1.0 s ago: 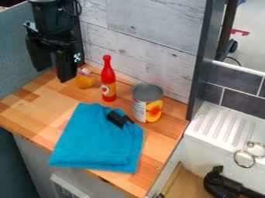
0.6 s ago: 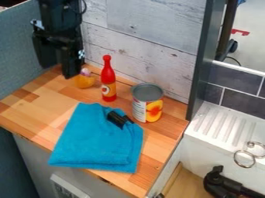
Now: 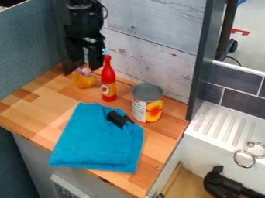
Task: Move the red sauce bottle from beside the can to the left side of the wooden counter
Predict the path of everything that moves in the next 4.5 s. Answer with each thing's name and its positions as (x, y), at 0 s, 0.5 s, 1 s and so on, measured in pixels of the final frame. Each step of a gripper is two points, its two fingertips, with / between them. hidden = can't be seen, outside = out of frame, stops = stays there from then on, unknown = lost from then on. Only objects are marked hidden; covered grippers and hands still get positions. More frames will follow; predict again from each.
red sauce bottle: (108, 81) (108, 81) (108, 81) (107, 79) (99, 73) (57, 76) (29, 90) (20, 97) (19, 98) (18, 98)
black robot gripper: (75, 61)/(95, 69) (87, 56)/(106, 63) (100, 59)/(118, 66) (100, 68)/(112, 72) (91, 61)/(101, 64) (48, 63)/(58, 65) (18, 77)/(29, 79) (9, 84)/(19, 86) (4, 82)/(20, 84) (0, 80)/(21, 82)

